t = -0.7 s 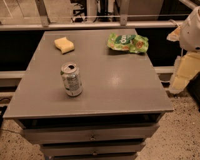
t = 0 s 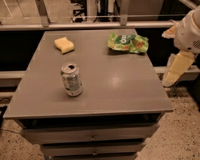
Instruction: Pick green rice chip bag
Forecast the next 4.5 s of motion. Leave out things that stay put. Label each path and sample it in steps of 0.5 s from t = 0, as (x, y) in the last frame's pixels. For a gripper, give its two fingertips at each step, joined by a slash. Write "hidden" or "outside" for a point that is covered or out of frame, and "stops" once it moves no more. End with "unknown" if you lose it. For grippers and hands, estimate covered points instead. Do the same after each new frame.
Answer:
green rice chip bag: (128, 43) (128, 43) (128, 43) (128, 43) (128, 43) (128, 43) (127, 43) (126, 42) (126, 38) (126, 30)
robot gripper: (166, 85)/(163, 35) (156, 75)/(157, 31) (147, 64)/(152, 26) (137, 56)/(145, 24) (130, 55)/(140, 26) (127, 54)/(136, 30) (126, 51)/(133, 33) (127, 47)/(132, 34) (128, 42)/(132, 30) (128, 35)/(132, 22)

